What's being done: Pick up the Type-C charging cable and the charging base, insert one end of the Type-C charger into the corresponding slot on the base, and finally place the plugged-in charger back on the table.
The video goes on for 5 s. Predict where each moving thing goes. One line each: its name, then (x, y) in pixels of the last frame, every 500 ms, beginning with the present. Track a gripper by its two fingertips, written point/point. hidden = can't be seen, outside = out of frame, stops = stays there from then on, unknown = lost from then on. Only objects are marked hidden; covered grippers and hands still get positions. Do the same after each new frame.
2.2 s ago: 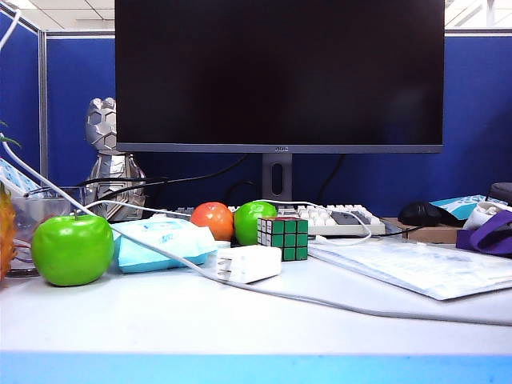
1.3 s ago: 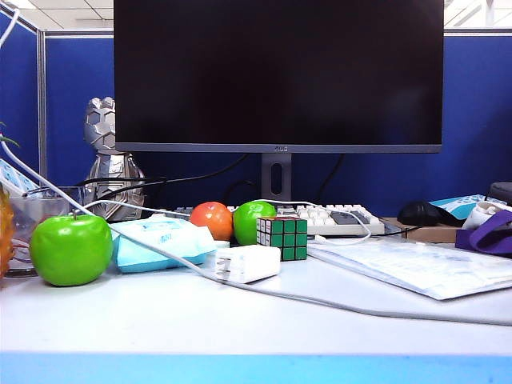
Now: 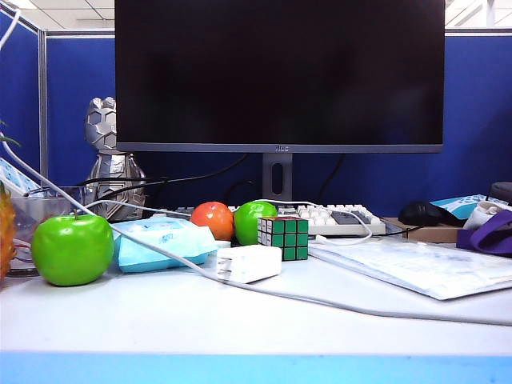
white charging base: (249, 264) (249, 264) (249, 264) (249, 264) (249, 264) (250, 264) (270, 194) hidden hidden hidden hidden
robot's left gripper: outside (202, 52)/(203, 51) (220, 164)/(272, 156) (230, 214)/(285, 213) (237, 267)/(294, 272) (237, 282)/(294, 290) (261, 275)/(285, 277) outside outside outside outside
robot's right gripper: outside outside outside outside outside outside outside outside outside (367, 129)/(368, 130) (326, 191)/(346, 191)

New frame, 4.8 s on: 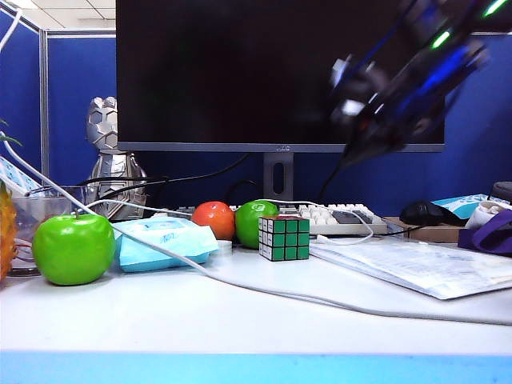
white Type-C cable: (252, 213) (252, 213) (253, 214) (254, 214) (254, 214) (254, 214) (254, 214) (254, 212) (260, 189) (291, 171) (313, 208)
robot's right gripper: (344, 163)/(345, 163) (322, 223)/(340, 221) (333, 245)/(334, 245) (336, 198)/(336, 198) (328, 215)/(345, 213) (325, 244)/(341, 240) (319, 248)/(335, 244) (323, 240)/(324, 240) (328, 134)/(330, 134) outside outside

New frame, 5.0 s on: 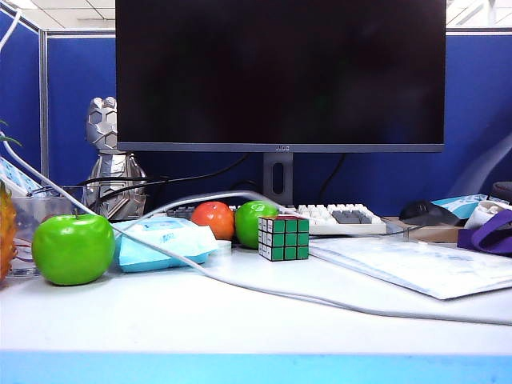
white Type-C cable: (314, 208) (346, 211) (359, 206) (336, 234) (327, 257) (330, 262) stops
robot's right gripper: outside outside (371, 33)/(372, 34) (304, 141)/(305, 142) (283, 225)/(292, 228) (287, 225)/(318, 228) (309, 250)/(329, 244) (319, 273)/(335, 266) (330, 287)/(344, 276) (328, 293)/(342, 282) (338, 288)/(343, 284)

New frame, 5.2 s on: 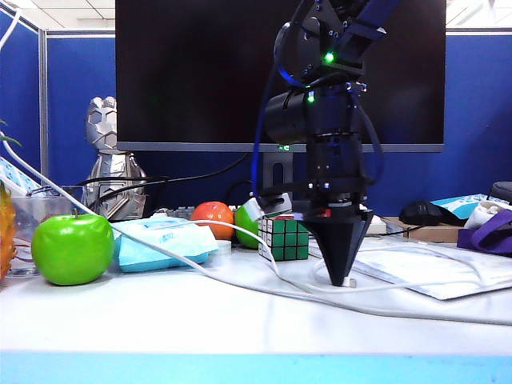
white Type-C cable: (330, 262) (318, 246) (296, 217) (267, 180) (253, 161) (228, 152) (204, 148) (197, 147) (206, 148) stops
robot's right gripper: (337, 289)/(338, 288) (320, 219)/(322, 219) (285, 48)/(287, 50) outside outside stops

